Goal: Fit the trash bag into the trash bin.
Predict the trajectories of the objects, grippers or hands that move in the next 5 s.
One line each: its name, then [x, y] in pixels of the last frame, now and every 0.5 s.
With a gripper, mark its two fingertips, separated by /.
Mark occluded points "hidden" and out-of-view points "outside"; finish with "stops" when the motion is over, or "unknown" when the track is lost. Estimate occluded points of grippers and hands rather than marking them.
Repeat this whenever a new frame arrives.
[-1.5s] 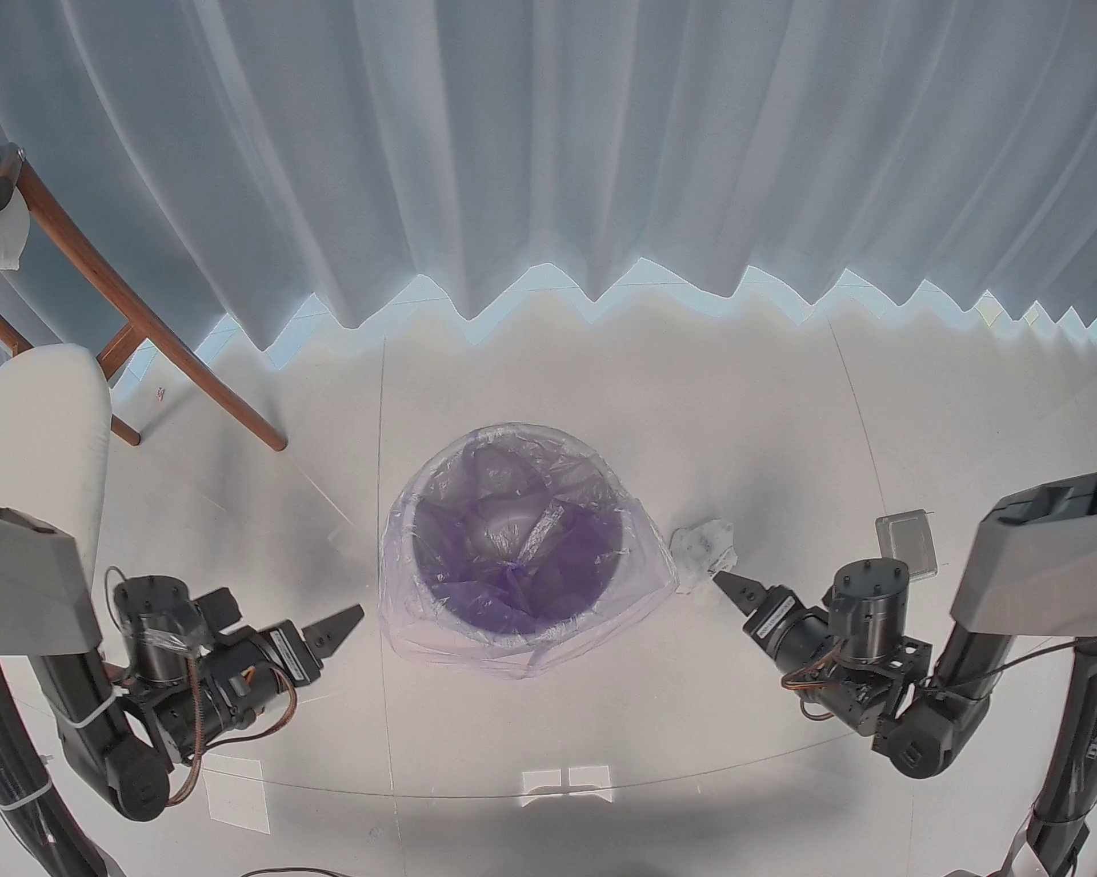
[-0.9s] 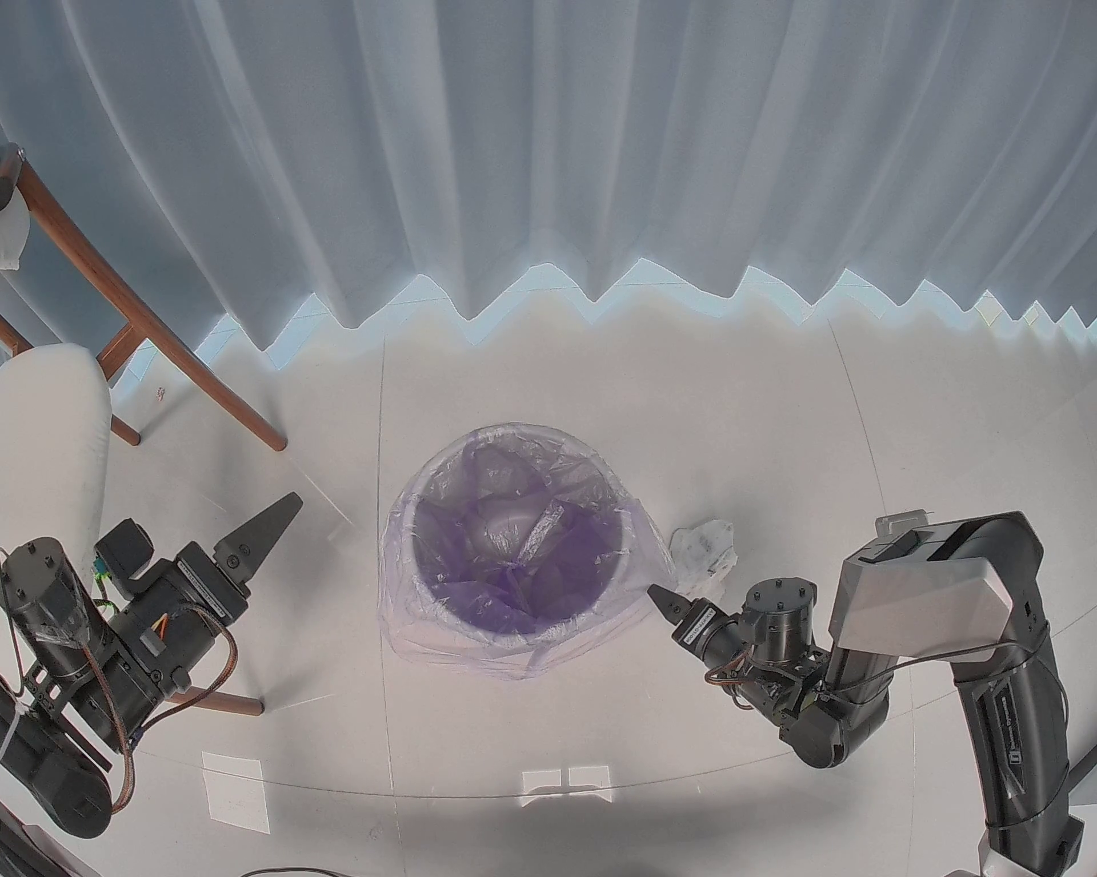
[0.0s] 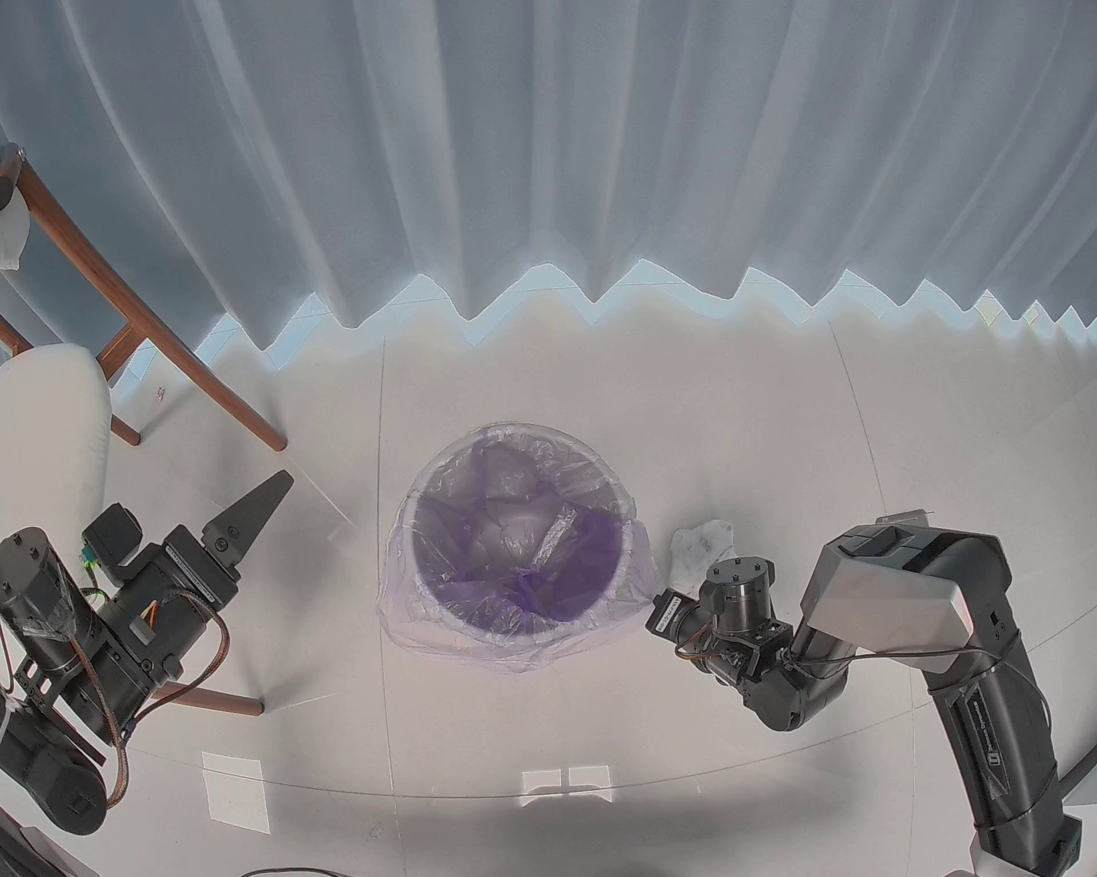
round white trash bin: [518, 534] [518, 534] [518, 534] [518, 534] [518, 534] [516, 543] [514, 592] [559, 659] [647, 702] [580, 651] [548, 622]
purple plastic trash bag: [518, 552] [517, 551] [516, 550] [516, 550] [515, 550] [513, 560] [513, 609] [555, 660] [650, 693] [582, 651] [552, 629]
robot's left gripper: [246, 522]/[285, 480] [243, 520]/[281, 478] [247, 516]/[285, 474] [250, 531]/[289, 492] [248, 548]/[288, 509] [257, 553]/[300, 514] [260, 557]/[303, 520] [260, 558]/[303, 521] [262, 559]/[305, 522] [269, 563]/[314, 528] [276, 567]/[322, 534]
robot's right gripper: [660, 601]/[663, 602] [654, 592]/[667, 598] [673, 541]/[722, 591] [578, 593]/[641, 663] [534, 590]/[595, 656] [580, 623]/[588, 631] [600, 614]/[611, 616] [632, 619]/[639, 612] [675, 622]/[678, 612] [625, 569]/[633, 563] [605, 566]/[623, 556]

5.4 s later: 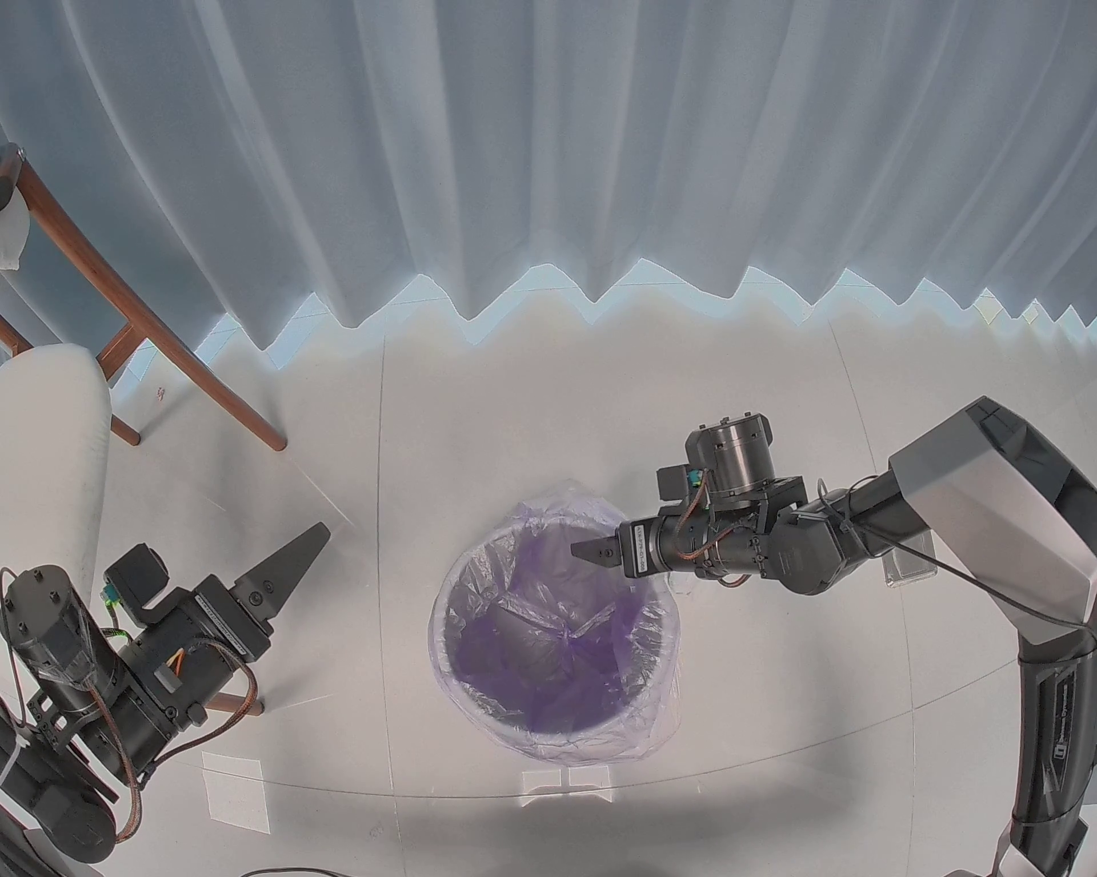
robot's left gripper: [275, 566]/[322, 533] [305, 620]/[368, 600] [372, 727]/[434, 712] [371, 731]/[432, 719] [384, 700]/[442, 685] [389, 672]/[447, 654] [367, 700]/[429, 682] [392, 687]/[451, 670] [404, 679]/[455, 665] [435, 667]/[439, 667] [435, 664]/[444, 664]
robot's right gripper: [579, 549]/[647, 536] [673, 503]/[729, 557] [765, 522]/[805, 587] [769, 531]/[809, 596] [764, 535]/[805, 599] [761, 540]/[803, 603] [757, 548]/[800, 611] [757, 548]/[800, 610] [756, 548]/[800, 610] [755, 555]/[800, 616] [760, 565]/[804, 625]

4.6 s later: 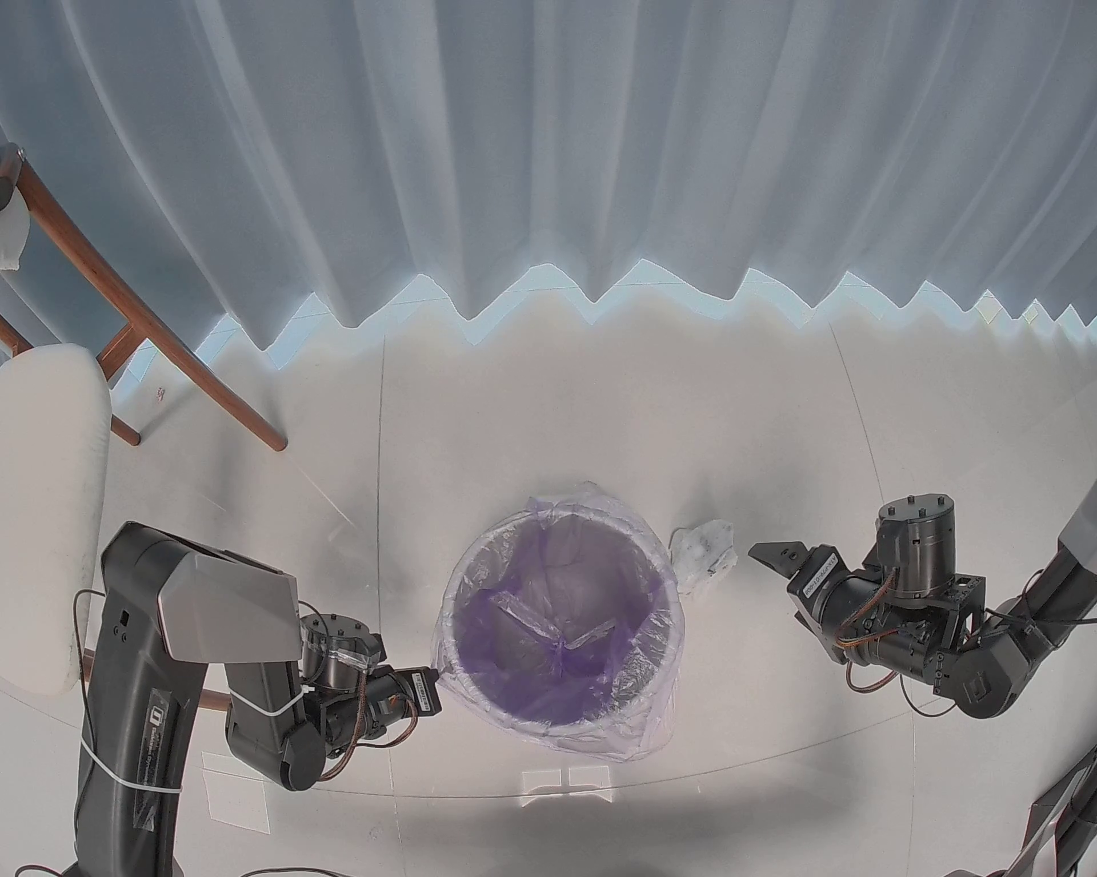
round white trash bin: [560, 617] [562, 617] [563, 617] [564, 617] [564, 617] [564, 617] [564, 617] [564, 617] [564, 617] [547, 568] [542, 552]
purple plastic trash bag: [562, 622] [564, 621] [567, 620] [567, 620] [567, 620] [567, 620] [567, 620] [567, 620] [567, 620] [548, 577] [544, 562]
robot's left gripper: [432, 675]/[435, 675] [427, 662]/[455, 660] [373, 665]/[443, 658] [289, 596]/[353, 576] [245, 556]/[294, 526] [232, 546]/[274, 513] stops
robot's right gripper: [756, 557]/[800, 618] [761, 564]/[805, 625] [766, 588]/[809, 649] [765, 578]/[799, 647] [707, 641]/[772, 634] [639, 704]/[704, 704] [636, 713]/[704, 716] [642, 778]/[711, 751] [614, 733]/[683, 715] [580, 673]/[649, 662] [586, 679]/[657, 668]

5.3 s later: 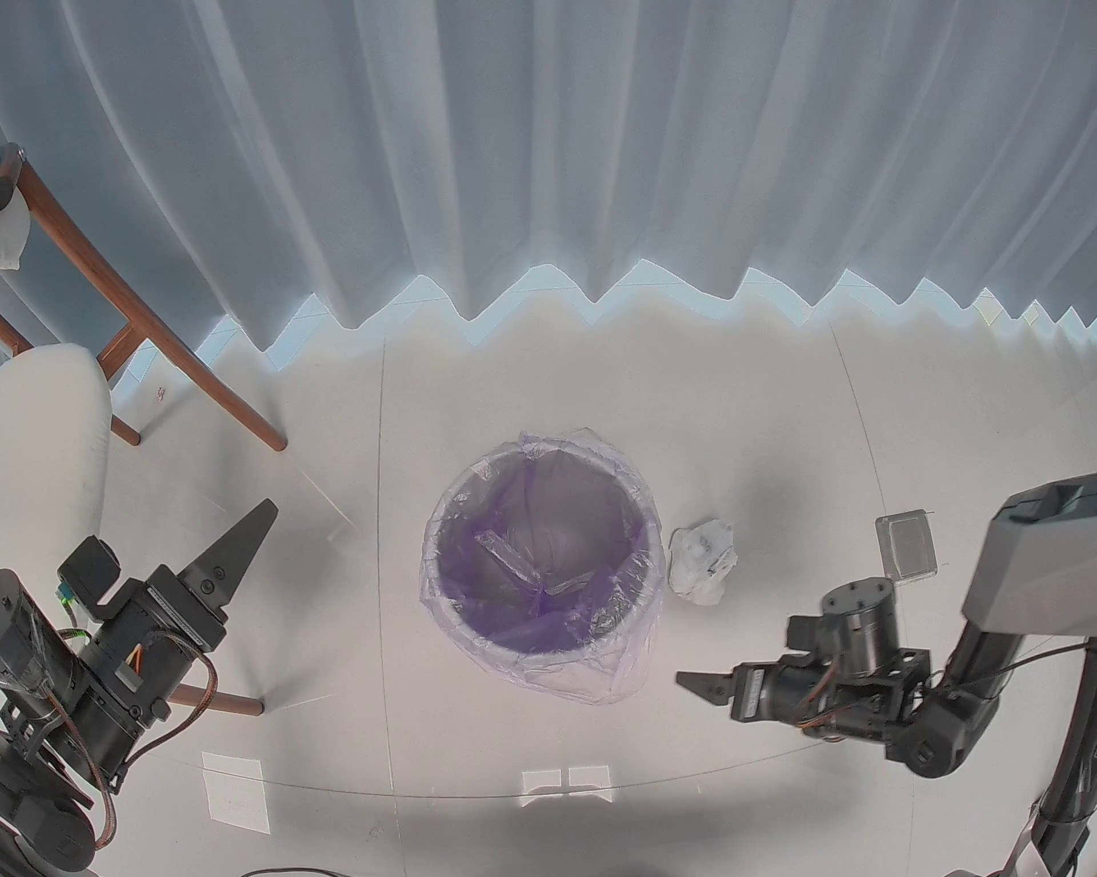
crumpled white paper: [703, 558] [703, 558] [703, 558] [708, 557] [713, 554] [709, 550] [705, 547] [657, 539] [583, 533] [571, 537] [559, 541]
robot's left gripper: [225, 544]/[270, 511] [226, 552]/[272, 519] [214, 551]/[261, 514] [206, 550]/[254, 510] [210, 550]/[258, 513] [236, 561]/[291, 532] [255, 572]/[314, 546] [243, 568]/[301, 537] [228, 559]/[277, 520] [223, 557]/[271, 516] [221, 558]/[268, 514]
robot's right gripper: [688, 678]/[755, 677] [741, 560]/[800, 582] [714, 536]/[771, 554] [720, 550]/[742, 556] [752, 563]/[757, 565] [813, 602]/[818, 605] [803, 567]/[806, 571] [665, 518]/[669, 522] [600, 540]/[606, 541] [590, 553]/[596, 554] [577, 546]/[582, 547]

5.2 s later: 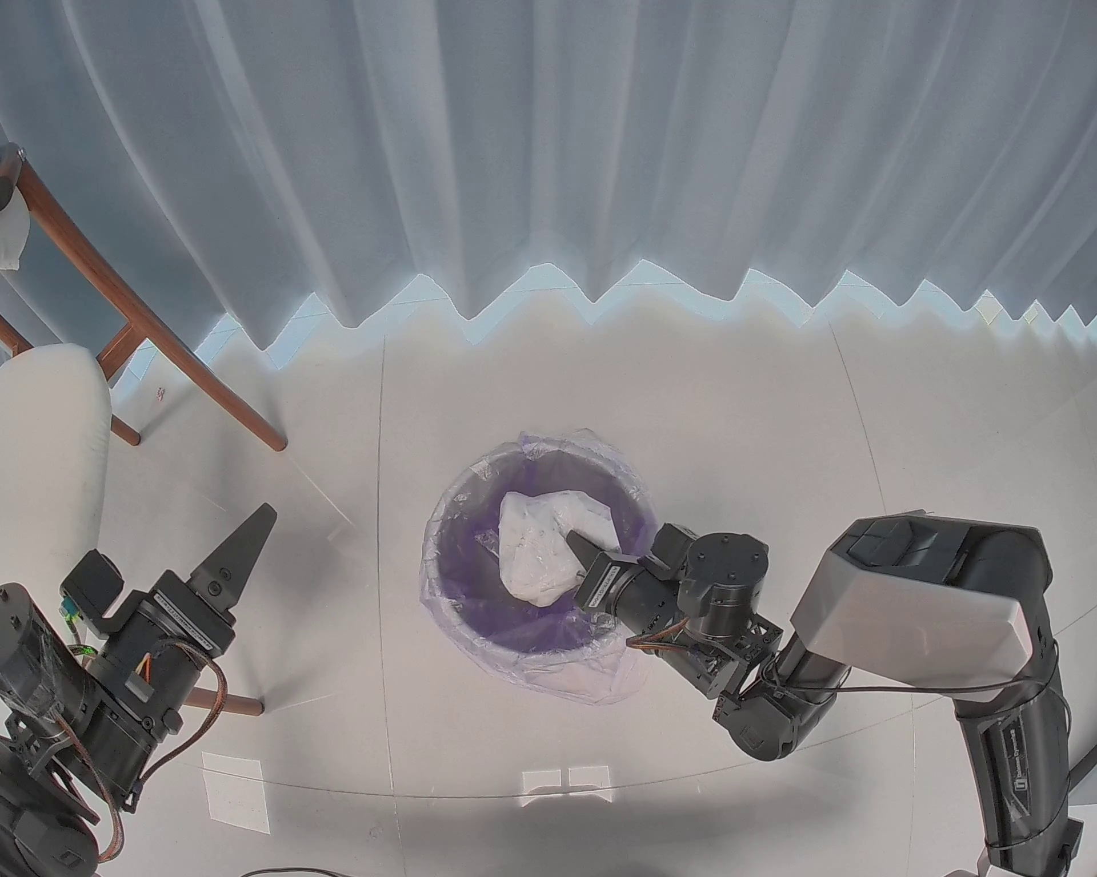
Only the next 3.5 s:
robot's left gripper: [222, 558]/[268, 515] [222, 558]/[269, 515] [163, 524]/[211, 483] [78, 547]/[133, 531] [75, 688]/[142, 719] [65, 727]/[140, 781] [39, 733]/[107, 757] [56, 739]/[134, 782]
robot's right gripper: [575, 539]/[581, 540] [568, 512]/[635, 528] [800, 442]/[851, 476] [1037, 412]/[1070, 451] [1008, 661]/[1046, 582] [977, 814]/[1038, 703] [1059, 706]/outside [1048, 718]/outside

